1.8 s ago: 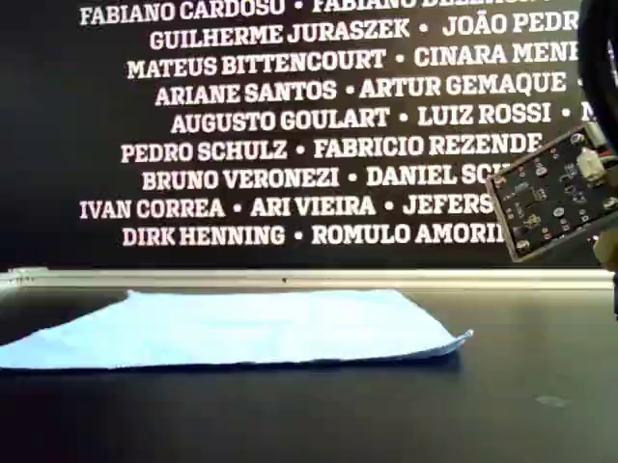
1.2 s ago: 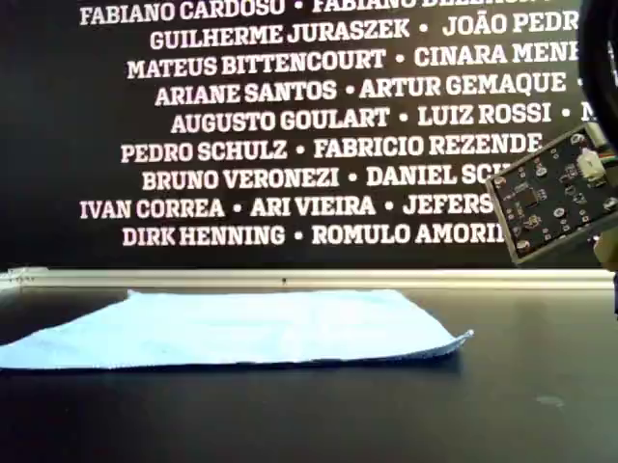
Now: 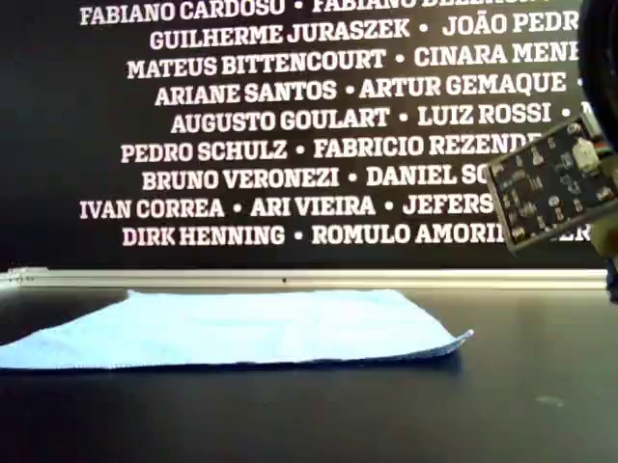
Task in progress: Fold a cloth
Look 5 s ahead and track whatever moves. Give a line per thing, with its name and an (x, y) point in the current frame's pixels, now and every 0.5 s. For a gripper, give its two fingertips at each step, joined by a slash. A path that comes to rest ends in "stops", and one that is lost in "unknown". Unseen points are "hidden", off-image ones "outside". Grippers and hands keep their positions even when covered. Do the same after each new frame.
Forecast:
left gripper: outside outside outside outside outside outside outside outside (16, 323)/(0, 359) (26, 322)/(0, 360) (11, 342)/(1, 358)
right gripper: (608, 285)/(613, 301) (566, 282)/(576, 305) (523, 280)/(538, 310) (481, 278)/(500, 314) (475, 304)/(494, 341) (465, 327)/(481, 363) (445, 335)/(460, 368) (426, 329)/(443, 361) (429, 327)/(445, 359) (427, 325)/(442, 357) (434, 341)/(443, 356)

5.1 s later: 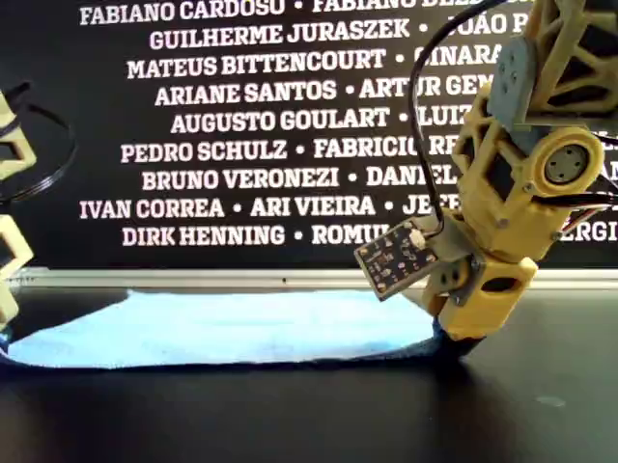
light blue cloth: (246, 330) (247, 328) (258, 332) (266, 337) (264, 339) (272, 333) (281, 303) (284, 303) (288, 303) stops
left gripper: (7, 347)/(1, 357) (23, 342)/(14, 354) (29, 341)/(19, 353) (26, 344)/(14, 355) (7, 353)/(0, 362) (37, 314)/(27, 322) (84, 250)/(72, 259) (126, 270)/(111, 284) (152, 263)/(142, 277) (155, 258)/(145, 270) (156, 264)/(146, 276)
right gripper: (436, 345)/(443, 356) (437, 345)/(445, 356) (459, 361)/(467, 374) (475, 367)/(487, 384) (476, 367)/(487, 384) (454, 302)/(460, 316) (435, 241)/(440, 251) (419, 252)/(424, 261) (428, 259)/(434, 267) stops

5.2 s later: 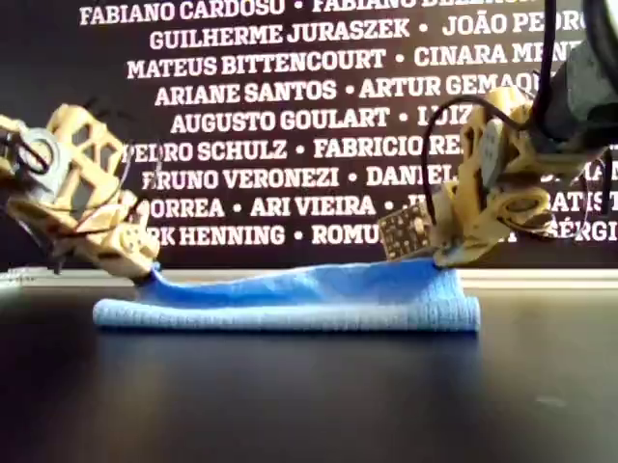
left gripper: (156, 270)/(146, 283) outside outside outside outside outside outside outside outside outside (75, 292)/(47, 344)
right gripper: (433, 259)/(438, 268) outside outside outside outside (579, 165)/(594, 173) (583, 165)/(597, 174) (578, 189)/(592, 198) (562, 232)/(576, 255) (532, 288)/(546, 330) (486, 299)/(499, 341)

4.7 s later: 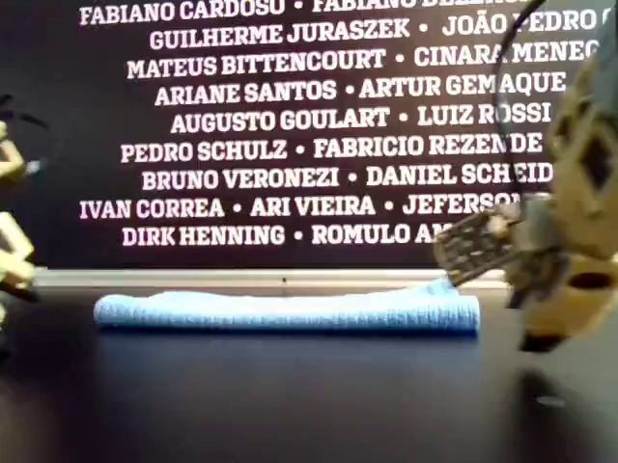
light blue cloth: (288, 310) (288, 310) (288, 310) (288, 310) (288, 312) (288, 313) (273, 307) (267, 321) (260, 333) (243, 340) (246, 349)
left gripper: (39, 299)/(10, 355) (99, 288)/(72, 337) (139, 280)/(113, 325) (150, 278)/(123, 323) (141, 299)/(126, 323) (136, 308)/(126, 323) (102, 301)/(93, 314) (76, 317)/(67, 331) (40, 335)/(31, 351) (4, 336)/(0, 355) outside
right gripper: (509, 306)/(522, 348) (471, 294)/(484, 336) (445, 286)/(457, 328) (436, 286)/(446, 327) (434, 307)/(442, 328) (434, 315)/(441, 329) (436, 300)/(441, 312) (444, 309)/(450, 324) (446, 308)/(452, 325) (426, 303)/(433, 321) (435, 331)/(440, 353)

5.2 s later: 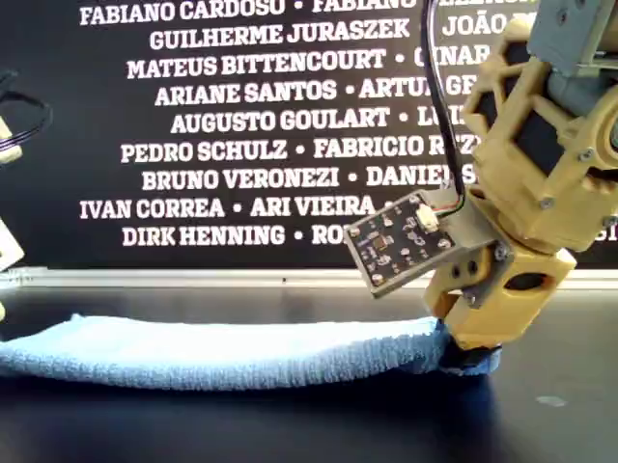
light blue cloth: (247, 353) (251, 354) (251, 354) (251, 354) (251, 354) (251, 354) (251, 354) (251, 354) (250, 354) (249, 354) (245, 309)
right gripper: (439, 342)/(443, 366) (445, 305)/(463, 342) (539, 206)/(560, 222) (556, 158)/(579, 174) (563, 270)/(589, 285) (495, 290)/(520, 349) (469, 316)/(494, 372) (459, 329)/(481, 380) (456, 337)/(473, 372) (454, 345)/(465, 365) (289, 176)/(298, 182)

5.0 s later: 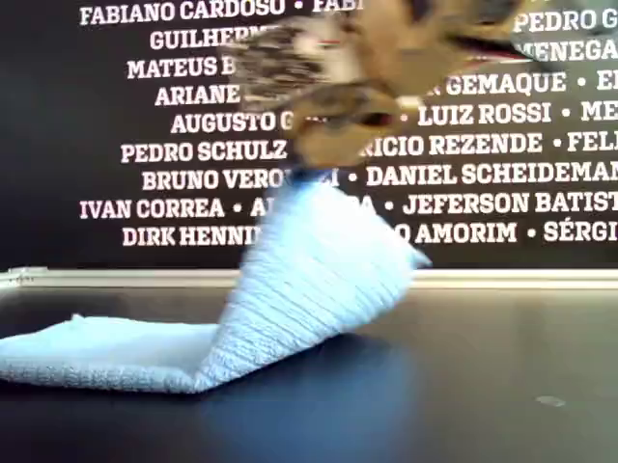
light blue cloth: (245, 309) (160, 314) (115, 326) (109, 341) (110, 346) stops
right gripper: (289, 176)/(298, 182) (105, 193)/(118, 202) (12, 233)/(23, 241) (0, 253)/(5, 266) (203, 166)/(214, 188) (422, 156)/(438, 176) (561, 233)/(578, 244) outside outside outside outside

